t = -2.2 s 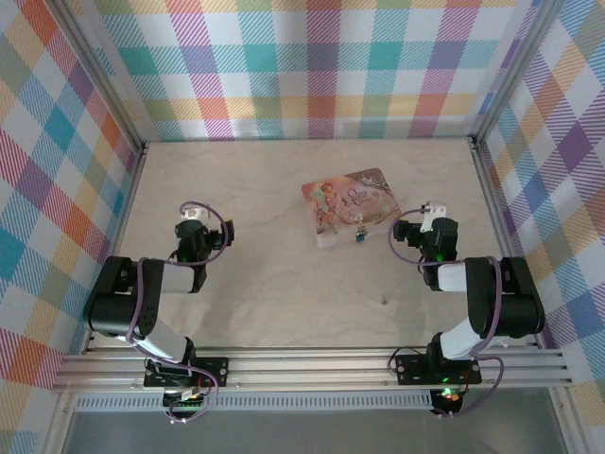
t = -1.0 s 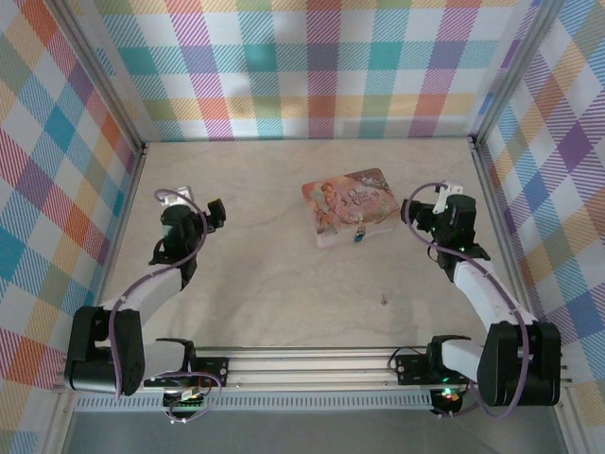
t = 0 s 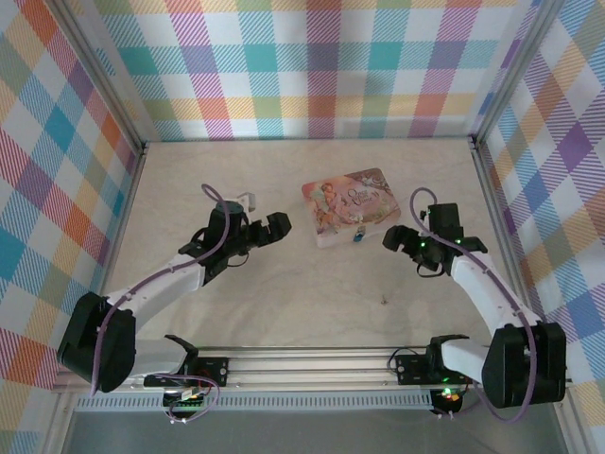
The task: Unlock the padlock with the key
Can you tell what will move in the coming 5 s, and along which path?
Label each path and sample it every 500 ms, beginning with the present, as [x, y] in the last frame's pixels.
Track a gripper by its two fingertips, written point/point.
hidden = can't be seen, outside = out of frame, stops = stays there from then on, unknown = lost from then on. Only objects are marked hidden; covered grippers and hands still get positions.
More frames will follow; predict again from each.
small metal key: [384, 301] [384, 301] [384, 301] [384, 301] [383, 302] [379, 297] [368, 279] [348, 238] [333, 225] [329, 225] [327, 225]
robot's left gripper: [263, 230]/[288, 222] [267, 234]/[292, 225] [268, 234]/[293, 225] [267, 234]/[292, 225] [267, 234]/[292, 225] [265, 234]/[291, 225] [272, 227]/[295, 217] [303, 214]/[314, 212] [321, 216]/[329, 216] [325, 218]/[330, 218] [327, 218]/[328, 218]
robot's right gripper: [388, 241]/[414, 254] [379, 278]/[403, 289] [377, 294]/[394, 301] [380, 300]/[390, 303] [383, 301]/[387, 302] [384, 300]/[385, 300] [371, 277]/[371, 277] [351, 237]/[351, 237] [336, 222]/[336, 222] [332, 223]/[332, 223] [331, 225]/[331, 225]

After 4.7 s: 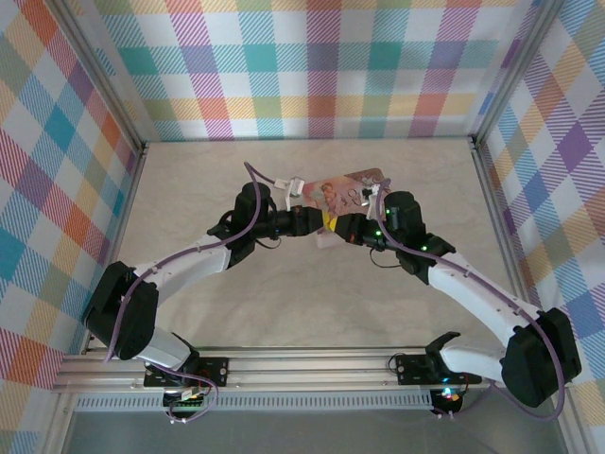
small metal key: [328, 225] [327, 225] [335, 215] [322, 215] [318, 214] [320, 215] [330, 220] [376, 234] hidden hidden hidden
small blue padlock: hidden hidden [360, 236] [360, 236] [360, 236] [360, 236] hidden [360, 236] [360, 236] [357, 237] [331, 244]
pink illustrated tin box: [351, 206] [351, 206] [351, 206] [351, 206] [351, 206] [351, 206] [351, 206] [351, 206] [351, 206] [350, 207] [332, 214]
robot's left gripper: [326, 218]/[329, 218] [326, 218]/[327, 218] [324, 202]/[324, 202] [324, 202]/[324, 202] [324, 201]/[324, 201] [323, 200]/[323, 201] [312, 194]/[324, 202] [323, 209]/[340, 214] [341, 219]/[359, 226] [332, 224]/[351, 233] [305, 227]/[325, 233]
robot's right gripper: [331, 224]/[331, 224] [331, 224]/[334, 225] [338, 214]/[344, 212] [324, 215]/[326, 211] [322, 214]/[323, 213] [322, 214]/[322, 214] [331, 218]/[331, 218] [386, 225]/[386, 225] [397, 238]/[397, 238] stops

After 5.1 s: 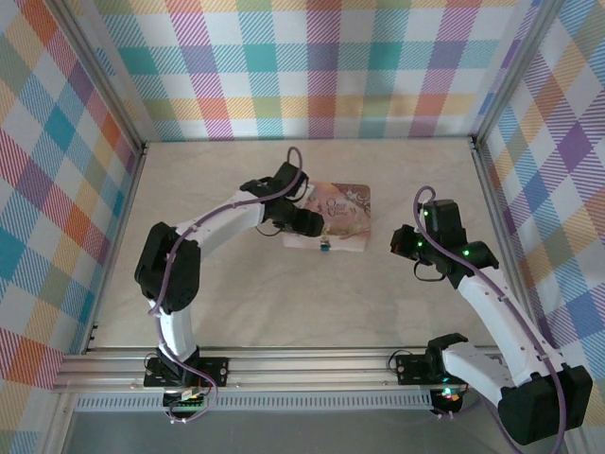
small metal key: hidden [376, 236] [353, 228] [328, 219] [327, 220] [327, 221] [326, 221] [325, 222] [324, 222] [324, 222] [332, 226]
small blue padlock: [325, 246] [303, 243] [302, 242] hidden hidden hidden hidden hidden hidden hidden hidden
pink illustrated tin box: [328, 216] [315, 214] stops
robot's left gripper: [295, 224]/[316, 230] [279, 214]/[300, 216] [272, 216]/[293, 218] [283, 241]/[303, 245] [289, 245]/[308, 249] [293, 245]/[310, 249] [297, 246]/[310, 249] [301, 246]/[311, 249] stops
robot's right gripper: [395, 239]/[395, 239] [382, 237]/[382, 237] [353, 235]/[353, 235] [332, 220]/[332, 220] [330, 224]/[330, 224] [329, 224]/[329, 224] [329, 224]/[329, 224] [329, 224]/[329, 224] [328, 224]/[328, 224] [327, 224]/[327, 225] [335, 227]/[335, 227]

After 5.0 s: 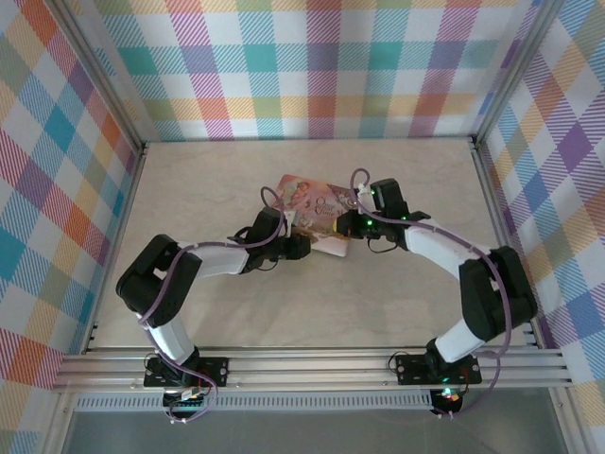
small metal key: [332, 226] [335, 243] [330, 246] [325, 249] [321, 251] [321, 250] [321, 249] stops
robot's right gripper: [335, 227]/[335, 227] [338, 242]/[338, 242] [332, 253]/[332, 253] [325, 254]/[325, 254] [323, 251]/[324, 251] stops

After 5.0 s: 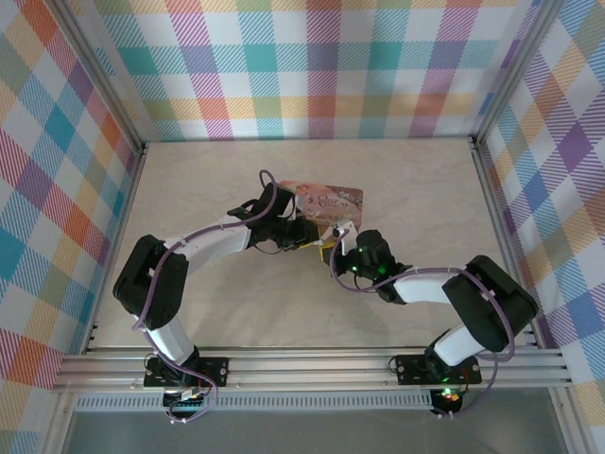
robot's right gripper: [322, 248]/[322, 248] [321, 246]/[321, 246] [320, 246]/[320, 246] [321, 246]/[321, 245] [322, 245]/[322, 245] [321, 244]/[321, 244] [320, 244]/[320, 244] [322, 242]/[322, 242] [321, 241]/[321, 241] [321, 235]/[321, 235] [321, 232]/[321, 232]

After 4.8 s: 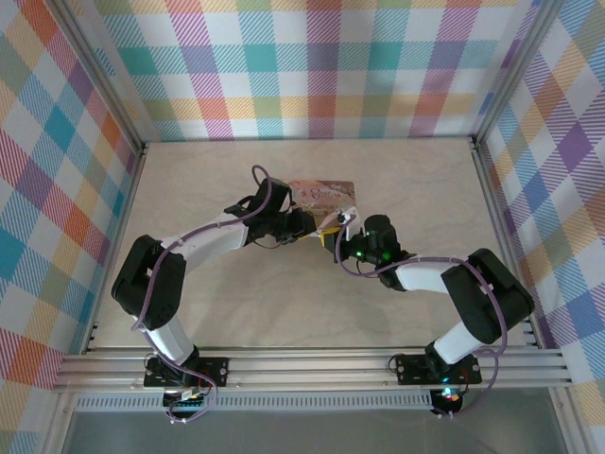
pink illustrated tin box: [314, 209] [313, 208] [311, 206] [311, 205] [311, 204] [311, 204] [311, 204] [311, 204] [311, 204] [307, 201] [304, 201]

